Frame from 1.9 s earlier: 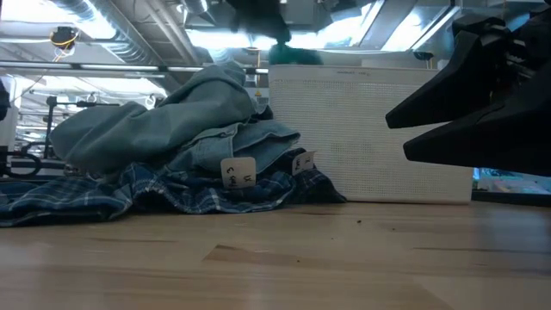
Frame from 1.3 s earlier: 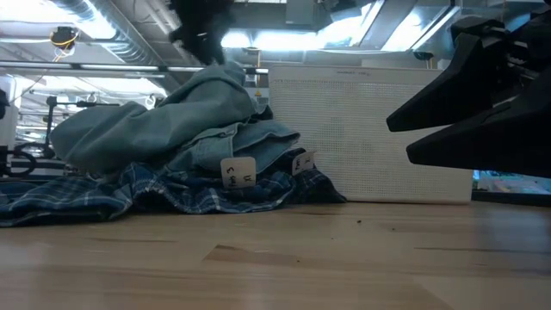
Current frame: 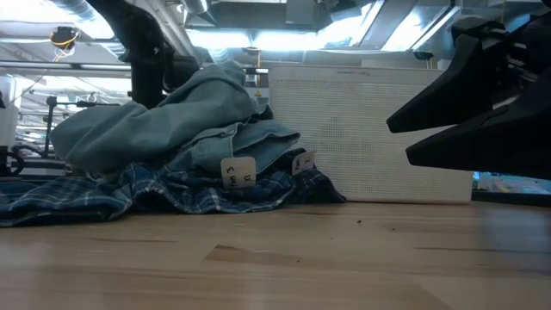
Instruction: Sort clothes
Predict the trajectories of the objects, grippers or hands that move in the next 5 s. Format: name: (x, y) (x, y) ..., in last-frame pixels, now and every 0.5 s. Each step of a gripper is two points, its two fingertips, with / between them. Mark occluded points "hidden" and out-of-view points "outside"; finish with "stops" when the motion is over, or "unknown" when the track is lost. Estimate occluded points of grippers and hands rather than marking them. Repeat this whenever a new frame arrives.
black shorts: hidden hidden hidden hidden (156, 97) (192, 58) (246, 98) (292, 147) (320, 177) (336, 189) (334, 189)
robot's left gripper: (145, 156)/(154, 162) (152, 160)/(157, 164) (152, 169)/(154, 170) (162, 117)/(162, 117) (167, 24)/(167, 24) outside outside (361, 55)/(361, 54) (327, 65)/(323, 58) (241, 147)/(222, 153) (259, 156)/(242, 162)
robot's right gripper: (410, 162)/(389, 127) (410, 163)/(389, 127) (410, 163)/(389, 127) (405, 157)/(388, 123) (404, 155)/(387, 121) (456, 71)/(426, 49) outside outside outside (478, 117)/(424, 96) (453, 133)/(408, 110)

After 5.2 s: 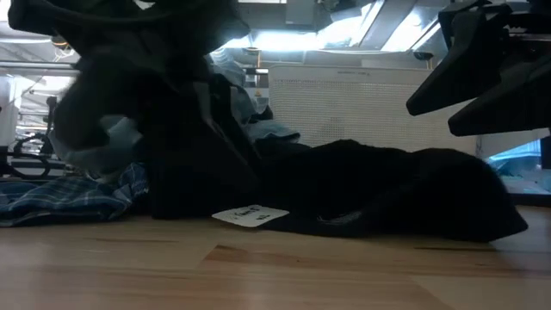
black shorts: (333, 189) (332, 191) (336, 191) (336, 194) (323, 108) (336, 46) (359, 49) hidden (504, 112) (422, 129) (368, 130)
robot's left gripper: (262, 169)/(252, 182) (258, 190)/(250, 201) (256, 199)/(256, 201) (255, 200)/(255, 201) (264, 85)/(262, 85) outside outside outside outside outside (392, 37)/(394, 38)
robot's right gripper: (453, 133)/(409, 110) (461, 140)/(413, 119) (497, 182)/(436, 163) (473, 229)/(441, 210) (444, 119)/(439, 116) outside outside outside outside outside (362, 3)/(362, 2)

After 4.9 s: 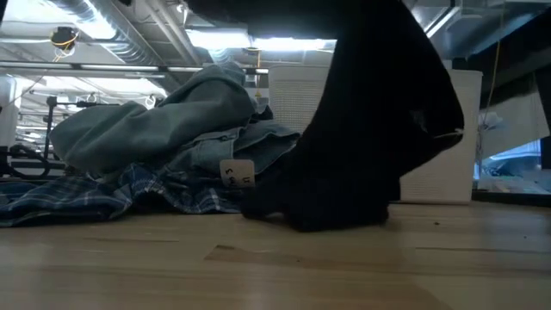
black shorts: (370, 129) (362, 132) (352, 133) (355, 133) (361, 133) (360, 133) (363, 133) (363, 133) (354, 139) (380, 116) (395, 105)
robot's left gripper: (393, 26)/(395, 24) (416, 47)/(414, 59) (374, 133)/(375, 149) (369, 142)/(379, 147) (373, 130)/(387, 130) (365, 136)/(378, 140) (367, 135)/(381, 136) (377, 121)/(393, 117) (377, 140)/(378, 140) (328, 1)/outside outside
robot's right gripper: (366, 1)/outside (360, 5)/(359, 4) (363, 7)/(362, 6) (365, 8)/(364, 7) (365, 8)/(364, 7) (365, 8)/(364, 7) (365, 8)/(364, 7) (365, 8)/(364, 7) (366, 7)/(365, 6) outside outside

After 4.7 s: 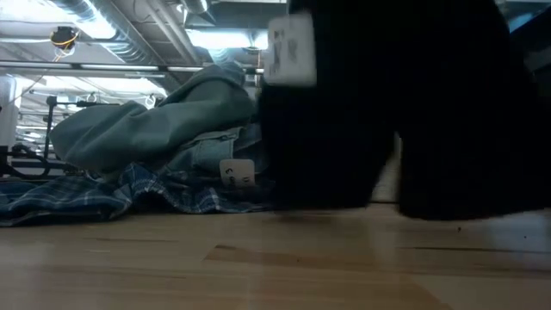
black shorts: (400, 99) (392, 109) (383, 119) (375, 129) (360, 168) (346, 207) (331, 245) (340, 248) (349, 250) stops
robot's left gripper: outside outside (284, 27)/(284, 27) (218, 94)/(216, 93) (166, 241)/(156, 245) (126, 184)/(45, 170) (279, 162)/(265, 168) (273, 214)/(263, 229) (266, 219)/(256, 234) stops
robot's right gripper: outside outside outside outside outside outside (514, 110)/(454, 110) outside/(536, 243) outside outside outside

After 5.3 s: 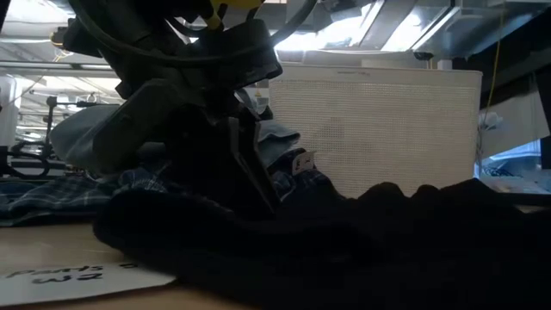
black shorts: (349, 250) (362, 239) (366, 181) (327, 189) (288, 198) (270, 195) (252, 193) (235, 195) (220, 205) stops
robot's left gripper: (267, 219)/(257, 234) (271, 217)/(262, 231) (272, 216)/(262, 231) (270, 213)/(260, 227) (240, 173)/(222, 183) (212, 100)/(184, 103) (251, 68)/(222, 57) (263, 132)/(250, 139) (189, 194)/(166, 211) (171, 97)/(140, 88) (177, 200)/(148, 216)
robot's right gripper: outside outside (341, 98)/(336, 94) (291, 124)/(284, 120) (269, 130)/(249, 106) (262, 136)/(247, 114) (260, 144)/(247, 122) (263, 146)/(249, 124) (263, 142)/(248, 121) (261, 131)/(247, 111) (288, 72)/(250, 62)

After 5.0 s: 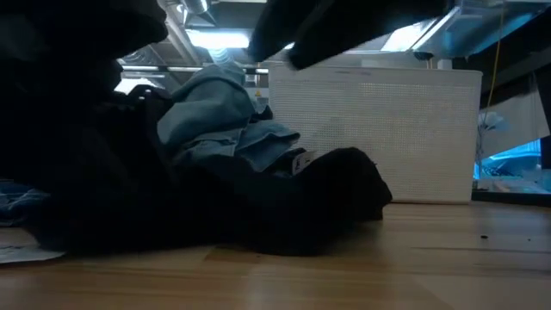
black shorts: (217, 205) (220, 203) (220, 201) (220, 200) (222, 200) (228, 201) (231, 202) (231, 202) (233, 200) (245, 183) (284, 116)
robot's left gripper: (177, 200)/(148, 216) (183, 200)/(155, 217) (184, 201)/(159, 216) (183, 201)/(157, 217) (184, 201)/(158, 216) (184, 201)/(158, 216) (183, 201)/(158, 216) (190, 194)/(166, 208) (191, 194)/(165, 208) (190, 192)/(163, 207) (190, 173)/(166, 190)
robot's right gripper: (288, 72)/(250, 62) (386, 229)/(313, 158) (307, 137)/(290, 104) (323, 61)/(296, 43) (305, 195)/(280, 152) (358, 140)/(344, 114) (373, 124)/(346, 90) (342, 208)/(308, 164) (294, 221)/(270, 181) (283, 203)/(281, 200) (327, 45)/(326, 44)

